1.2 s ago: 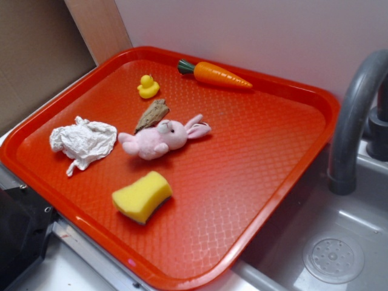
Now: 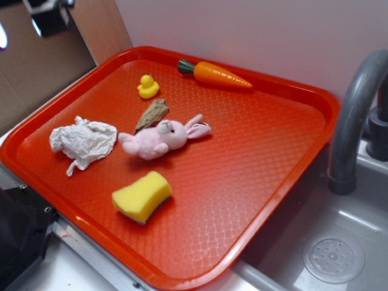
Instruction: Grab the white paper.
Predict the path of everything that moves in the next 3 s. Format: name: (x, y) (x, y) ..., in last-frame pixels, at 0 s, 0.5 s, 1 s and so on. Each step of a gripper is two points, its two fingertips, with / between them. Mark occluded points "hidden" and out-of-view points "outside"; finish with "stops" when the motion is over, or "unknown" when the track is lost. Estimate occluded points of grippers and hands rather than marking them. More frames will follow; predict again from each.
crumpled white paper: (84, 142) (84, 143) (85, 144) (85, 145) (89, 143) (91, 122) (97, 76)
robot's right gripper: (6, 44)/(57, 32) (21, 98)/(68, 79) (56, 125)/(95, 104) (54, 152)/(95, 134) (76, 143)/(102, 132) (90, 115)/(105, 113) (113, 36)/(124, 38)

